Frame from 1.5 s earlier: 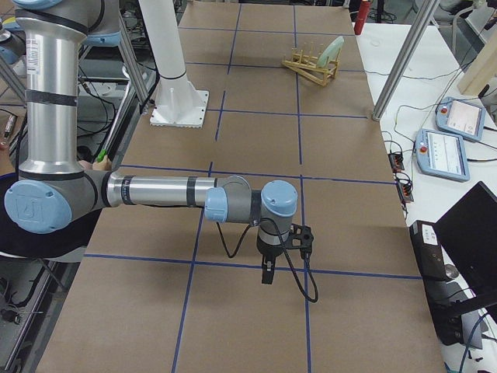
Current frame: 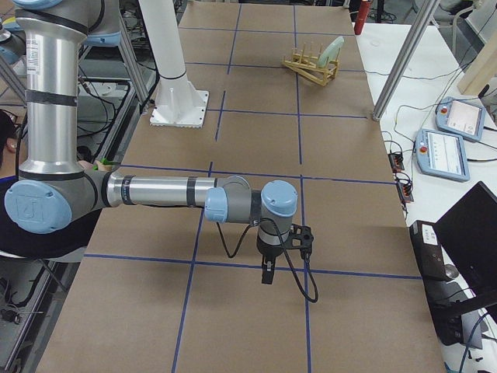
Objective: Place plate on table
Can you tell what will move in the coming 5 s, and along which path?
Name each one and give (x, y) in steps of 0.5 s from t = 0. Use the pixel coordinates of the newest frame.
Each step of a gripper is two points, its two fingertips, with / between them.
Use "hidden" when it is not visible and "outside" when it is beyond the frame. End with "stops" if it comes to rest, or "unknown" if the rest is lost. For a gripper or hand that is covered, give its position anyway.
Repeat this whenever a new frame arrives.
pale green plate: (330, 52) (330, 52) (330, 52) (330, 52) (330, 52) (330, 51) (331, 39) (332, 24) (328, 15) (312, 21) (297, 35)
right gripper: outside outside (325, 37)/(337, 30) (327, 38)/(338, 32) (331, 39)/(339, 34) (336, 39)/(340, 37) outside outside outside outside (299, 32)/(300, 31)

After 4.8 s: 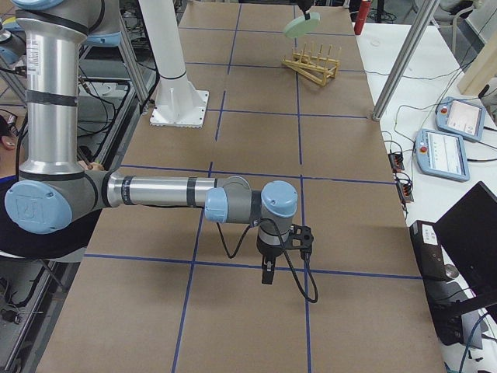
pale green plate: (301, 25) (289, 51) (280, 68) (276, 76) stops
right gripper: (308, 19)/(309, 17) (286, 54)/(285, 55) (272, 74)/(272, 77) (269, 82)/(268, 86) (274, 77)/(271, 81) (288, 59)/(282, 58) (299, 44)/(292, 40) outside outside outside outside

